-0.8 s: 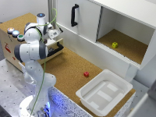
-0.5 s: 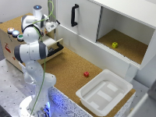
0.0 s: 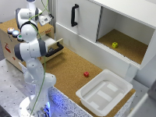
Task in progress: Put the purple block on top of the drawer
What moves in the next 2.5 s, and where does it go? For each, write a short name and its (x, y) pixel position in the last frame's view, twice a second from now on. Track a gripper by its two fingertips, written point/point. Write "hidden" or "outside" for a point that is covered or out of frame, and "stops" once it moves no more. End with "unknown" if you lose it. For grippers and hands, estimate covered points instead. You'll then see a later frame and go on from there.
gripper: (36, 25)/(34, 27) (36, 25)/(33, 27) (36, 24)/(31, 27) (37, 24)/(30, 27) (38, 23)/(31, 27) (38, 23)/(31, 28)

